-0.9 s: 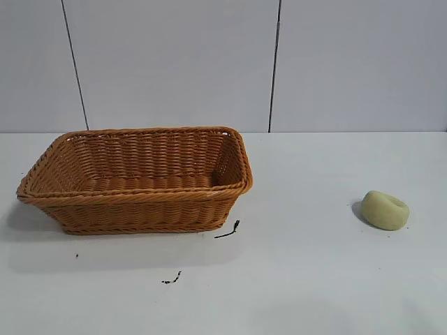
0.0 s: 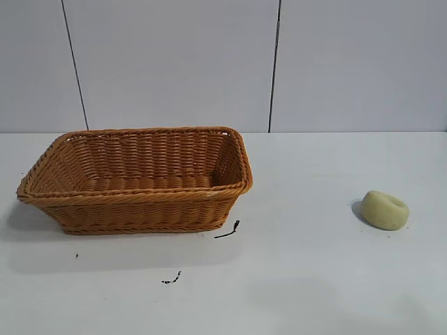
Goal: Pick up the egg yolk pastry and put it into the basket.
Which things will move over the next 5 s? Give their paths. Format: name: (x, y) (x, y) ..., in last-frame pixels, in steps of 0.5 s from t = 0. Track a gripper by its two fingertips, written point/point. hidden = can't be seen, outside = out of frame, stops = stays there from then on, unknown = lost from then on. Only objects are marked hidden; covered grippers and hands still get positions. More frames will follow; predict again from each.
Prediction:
pale yellow egg yolk pastry: (385, 210) (385, 210) (385, 210) (385, 210) (385, 210) (385, 210) (387, 205) (365, 131) (304, 72) (204, 112) (166, 163)
black robot gripper: outside outside (393, 128)/(446, 131) (380, 152)/(439, 154) (365, 189)/(428, 192) (359, 212)/(417, 214) (372, 213)/(404, 205) (352, 140)/(379, 127) (291, 82)/(318, 66) (194, 123)/(217, 106) (148, 170)/(181, 155)

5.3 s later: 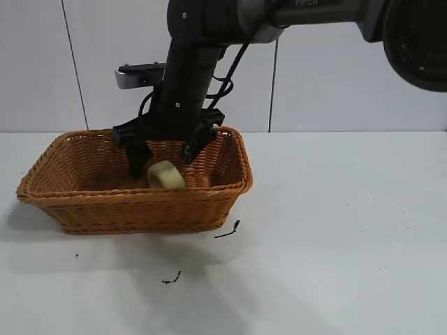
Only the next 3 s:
black robot gripper: (136, 179)/(186, 163) (174, 111)/(231, 101) (279, 73)/(333, 69) (351, 62)/(410, 60) outside outside outside

